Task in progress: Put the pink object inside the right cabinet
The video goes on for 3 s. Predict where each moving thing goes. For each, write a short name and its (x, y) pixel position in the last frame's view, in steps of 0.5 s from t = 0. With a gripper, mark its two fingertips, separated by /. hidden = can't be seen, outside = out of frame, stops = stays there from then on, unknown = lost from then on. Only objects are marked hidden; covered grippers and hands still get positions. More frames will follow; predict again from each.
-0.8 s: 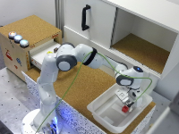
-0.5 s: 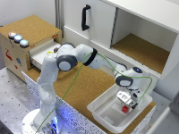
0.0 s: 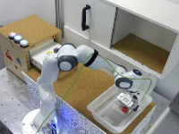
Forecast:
pink-red cube: (125, 109) (124, 109) (126, 96) (128, 82) (129, 68) (129, 56) (128, 53)
gripper: (132, 109)/(123, 103) (129, 108)/(124, 105) (130, 101)/(126, 98) (131, 84)/(128, 81) (133, 66)/(130, 63) (132, 55)/(129, 53) (132, 52)/(129, 50)

